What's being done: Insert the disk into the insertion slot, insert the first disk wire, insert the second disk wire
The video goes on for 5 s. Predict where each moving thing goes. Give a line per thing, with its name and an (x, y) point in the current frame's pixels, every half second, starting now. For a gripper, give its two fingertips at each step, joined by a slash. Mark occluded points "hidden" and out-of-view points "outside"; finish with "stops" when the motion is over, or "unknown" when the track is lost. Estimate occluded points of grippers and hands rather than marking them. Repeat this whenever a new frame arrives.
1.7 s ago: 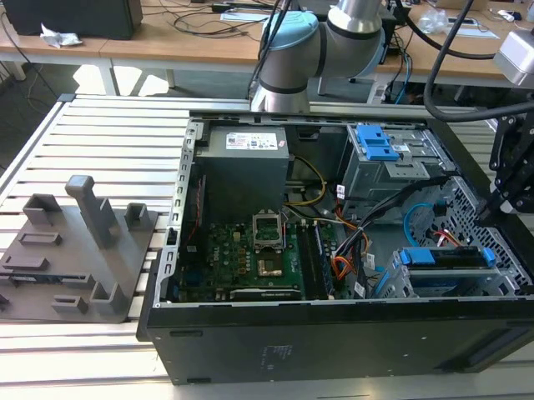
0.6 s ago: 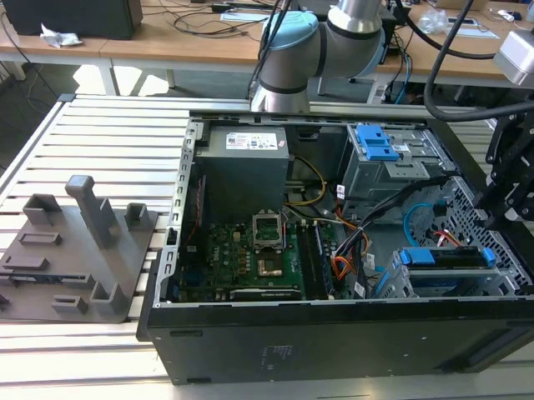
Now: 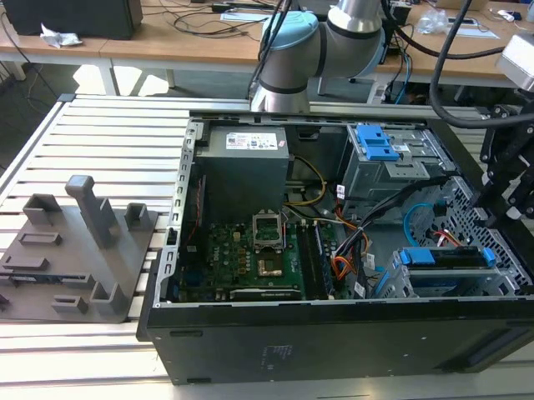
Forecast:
gripper: (484, 201)/(498, 219) (477, 191)/(491, 208) (474, 191)/(487, 208) (465, 192)/(478, 209) (453, 192)/(465, 208) (438, 196)/(450, 212) (430, 196)/(441, 212) (430, 198)/(441, 214) (430, 199)/(441, 213) (435, 204)/(438, 208) (435, 205)/(438, 209)

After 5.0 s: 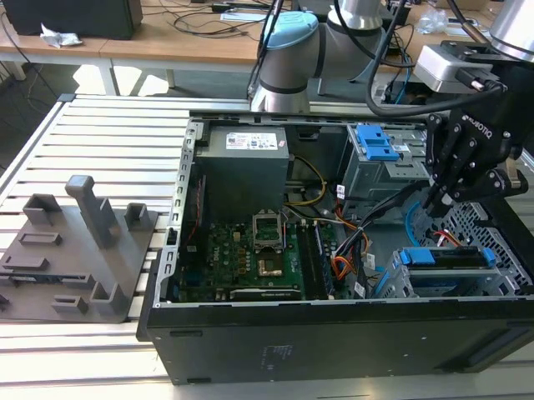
blue SATA cable: (415, 220) (416, 224) (417, 227) (418, 228) (420, 230) (421, 231) stops
gripper: (435, 205)/(438, 209) (441, 215)/(444, 219) (444, 222)/(448, 226) (447, 226)/(450, 230) (448, 232)/(450, 237) (450, 237)/(453, 241) (451, 240)/(454, 244) (451, 240)/(454, 245) (449, 240)/(452, 244) (449, 242)/(452, 246) (450, 244)/(453, 249)

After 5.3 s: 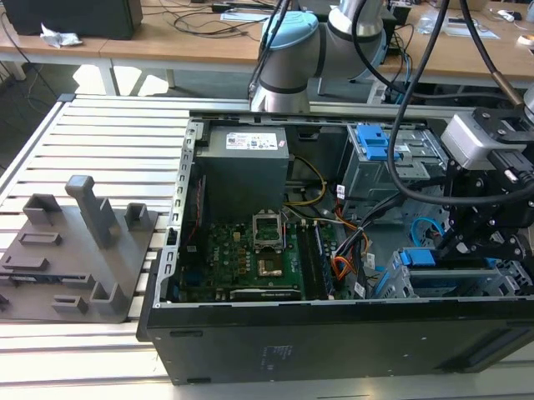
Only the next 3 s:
gripper: (450, 244)/(453, 249) (450, 244)/(453, 249) (449, 242)/(455, 252) (452, 238)/(458, 248) (459, 226)/(466, 236) (470, 219)/(470, 220) (474, 214)/(474, 214)

